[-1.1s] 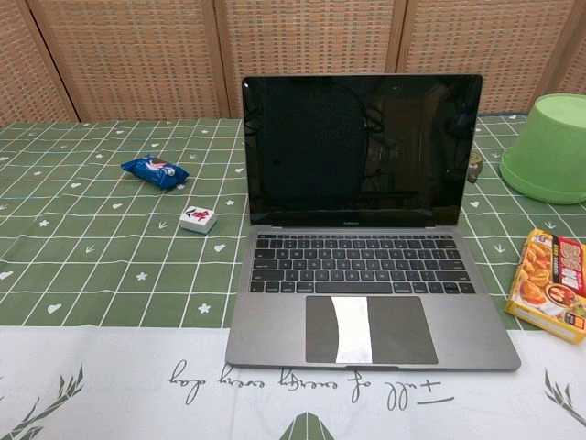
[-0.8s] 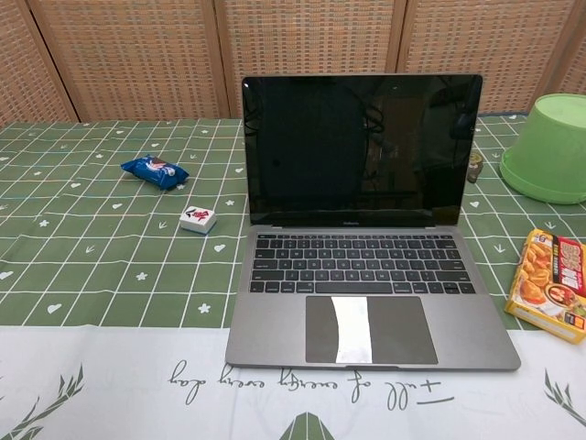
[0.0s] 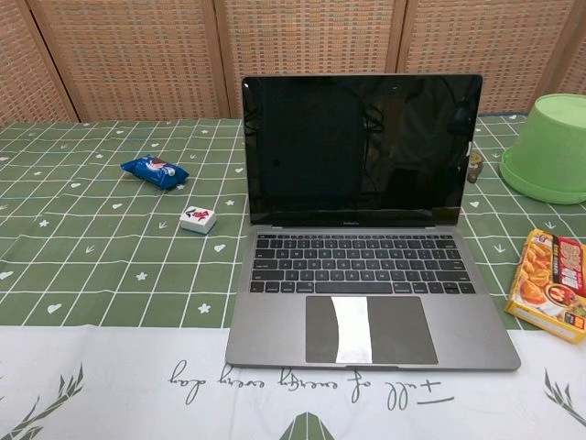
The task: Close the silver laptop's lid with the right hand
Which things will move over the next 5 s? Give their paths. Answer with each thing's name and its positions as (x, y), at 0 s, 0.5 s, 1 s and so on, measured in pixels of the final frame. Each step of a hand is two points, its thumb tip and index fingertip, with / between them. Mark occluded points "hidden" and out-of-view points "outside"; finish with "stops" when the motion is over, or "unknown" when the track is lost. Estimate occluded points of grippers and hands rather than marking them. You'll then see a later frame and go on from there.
silver laptop: (365, 225) (365, 225) (365, 225) (365, 225) (361, 225) (355, 227) (355, 233) (356, 238) (358, 248) (358, 270) (356, 304)
black five-fingered robot hand: outside outside (522, 93)/(525, 55) (488, 108)/(490, 78) (467, 102)/(467, 78) (455, 99)/(454, 78) (460, 91)/(450, 78) (465, 94)/(454, 81) (472, 102)/(460, 89) (474, 122)/(459, 123) (473, 162)/(448, 182)

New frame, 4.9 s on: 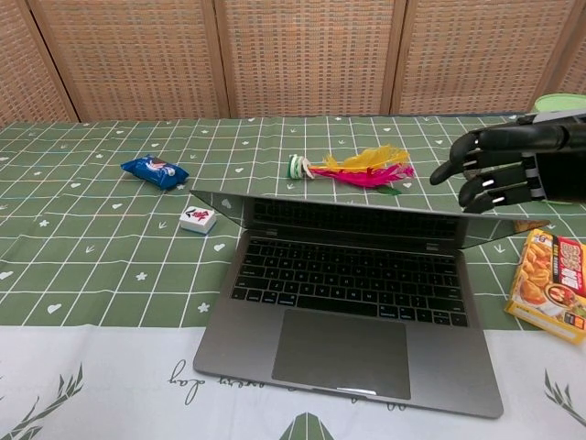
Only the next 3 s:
silver laptop: (357, 299) (355, 318) (352, 321) stops
black five-fingered robot hand: (479, 139)/(454, 162) (456, 225)/(431, 236) (428, 278)/(408, 282) (424, 301)/(404, 303) (423, 318)/(401, 318) (450, 273)/(398, 228) (544, 234)/(506, 117)

